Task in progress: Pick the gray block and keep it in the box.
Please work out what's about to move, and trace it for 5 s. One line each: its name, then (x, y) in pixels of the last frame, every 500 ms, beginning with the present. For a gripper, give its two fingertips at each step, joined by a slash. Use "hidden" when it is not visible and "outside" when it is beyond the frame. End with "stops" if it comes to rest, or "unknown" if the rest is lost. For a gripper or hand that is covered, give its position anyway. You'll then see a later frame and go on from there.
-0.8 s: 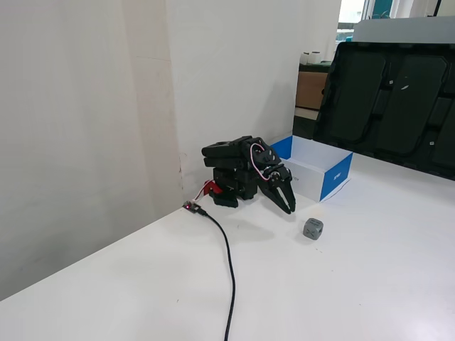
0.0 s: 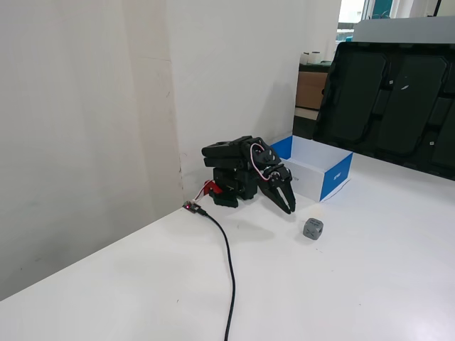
gripper: (291, 214)/(291, 214) (291, 214)/(291, 214) (291, 214)/(291, 214) (291, 214)/(291, 214) (292, 210)/(292, 210) (296, 203)/(296, 203) (300, 209)/(307, 209) (307, 217)/(321, 218) (309, 221)/(324, 223) (306, 228)/(321, 232) (311, 228)/(321, 230)

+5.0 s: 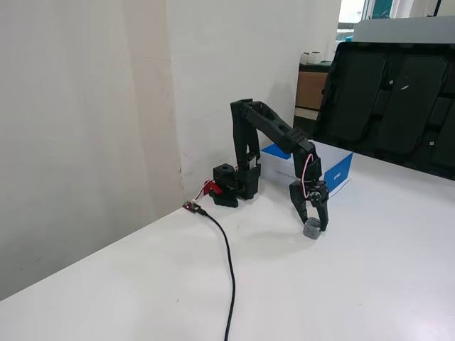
gray block: (312, 228) (328, 180) (326, 155) (304, 163) hidden hidden hidden hidden hidden hidden hidden
gripper: (311, 228)/(321, 230) (334, 185)/(345, 183) (322, 146)/(330, 141) (305, 148)/(314, 144) (321, 159)/(321, 159) (314, 194)/(314, 194) (295, 214)/(295, 214) (288, 215)/(288, 215) stops

